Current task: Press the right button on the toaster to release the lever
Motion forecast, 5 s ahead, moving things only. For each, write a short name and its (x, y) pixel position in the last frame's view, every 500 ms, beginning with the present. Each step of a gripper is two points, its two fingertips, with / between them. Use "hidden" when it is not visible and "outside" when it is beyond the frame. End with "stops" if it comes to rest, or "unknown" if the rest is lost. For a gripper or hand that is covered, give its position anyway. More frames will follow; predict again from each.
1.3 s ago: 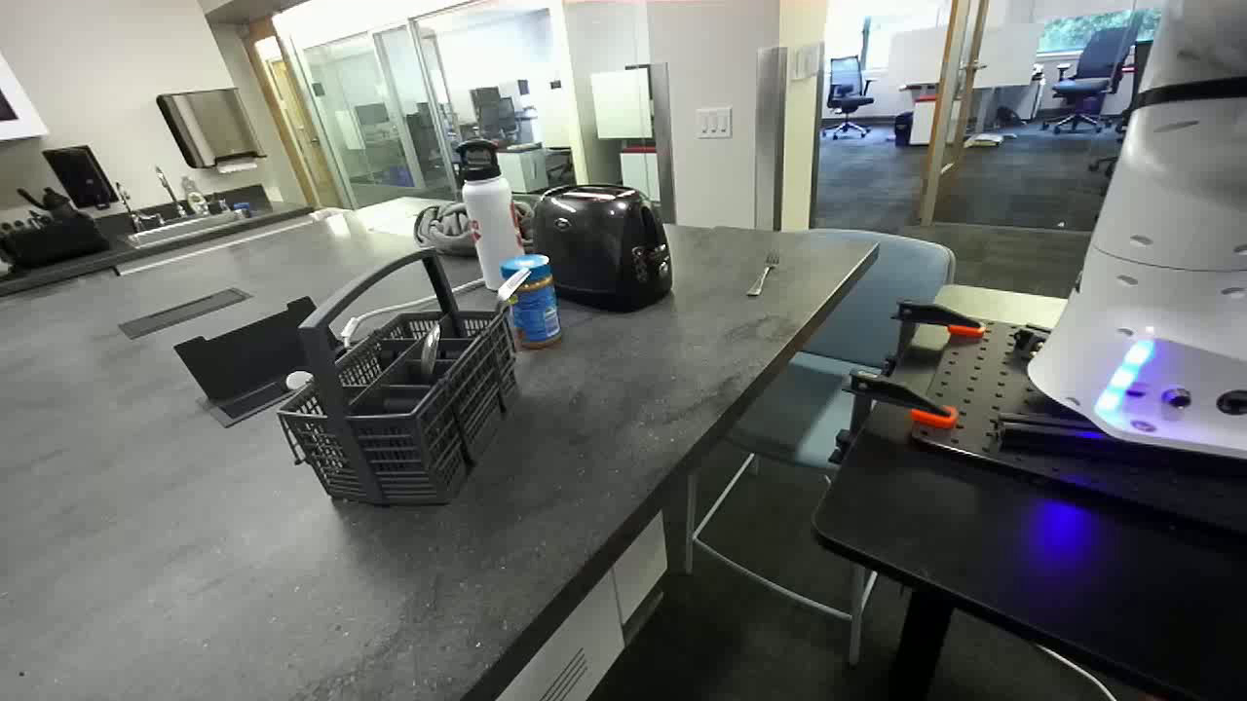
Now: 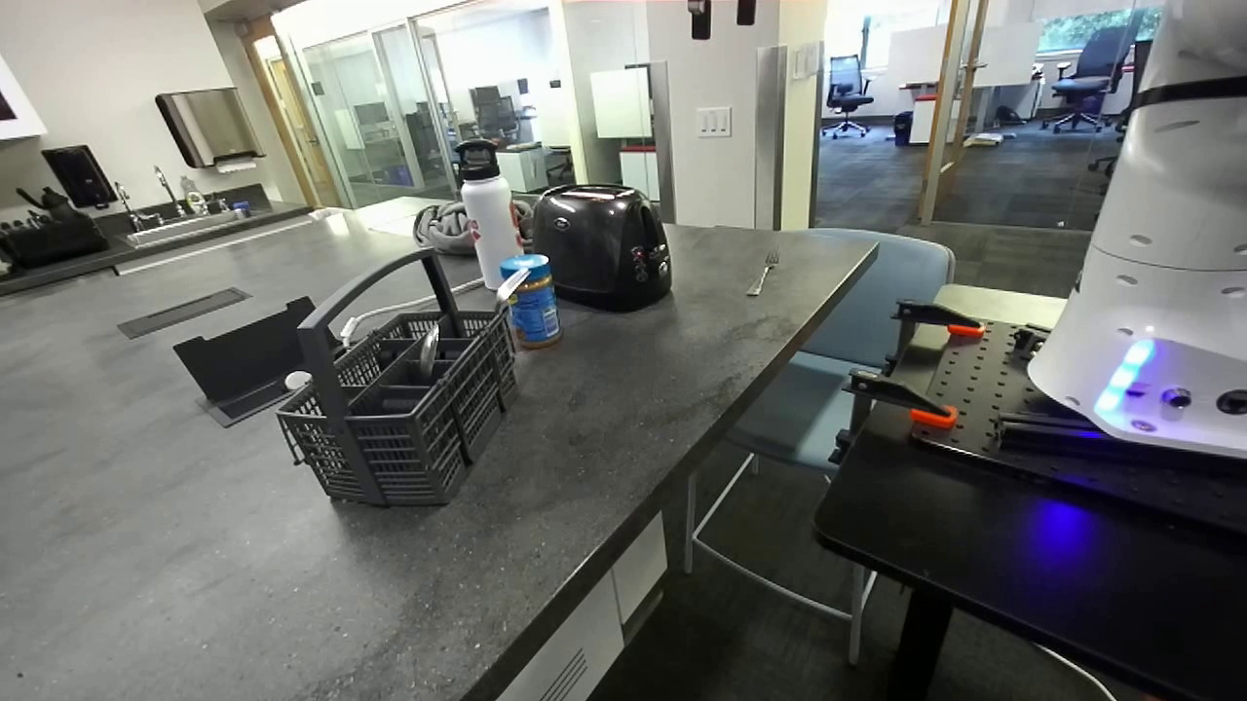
gripper: (740, 24)/(700, 36) (734, 117)/(708, 133) (724, 138)/(701, 156) (733, 149)/(724, 168) (719, 194)/(721, 212) (714, 212)/(713, 226) (714, 222)/(713, 225) (707, 237)/(707, 238) (700, 249)/(699, 250) stops

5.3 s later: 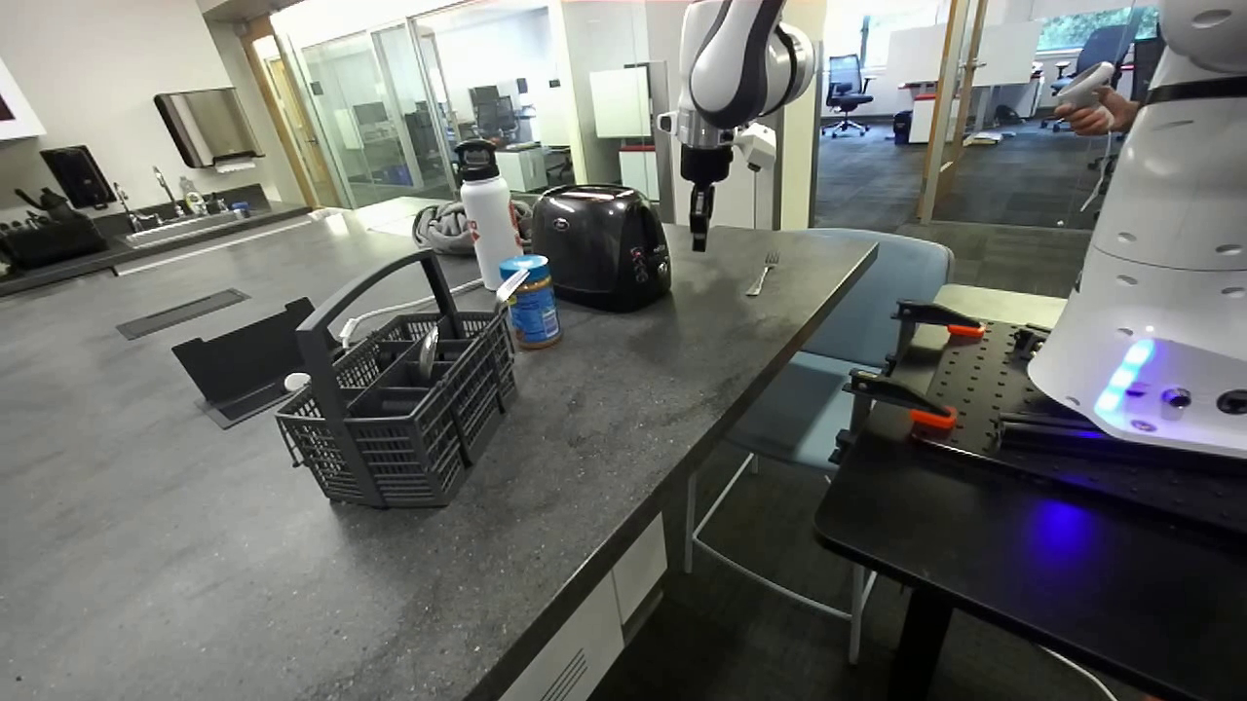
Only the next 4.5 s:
black toaster lever: (657, 255) (657, 255) (657, 255) (657, 255) (657, 255) (657, 255) (655, 241) (653, 218) stops
gripper: (699, 249)/(699, 249) (693, 254)/(692, 254) (681, 262)/(681, 262) (678, 264)/(678, 265) (676, 260)/(676, 260) (674, 261)/(674, 262) (673, 268)/(673, 268) (672, 268)/(672, 268) (676, 255)/(675, 256) (672, 220)/(672, 220)

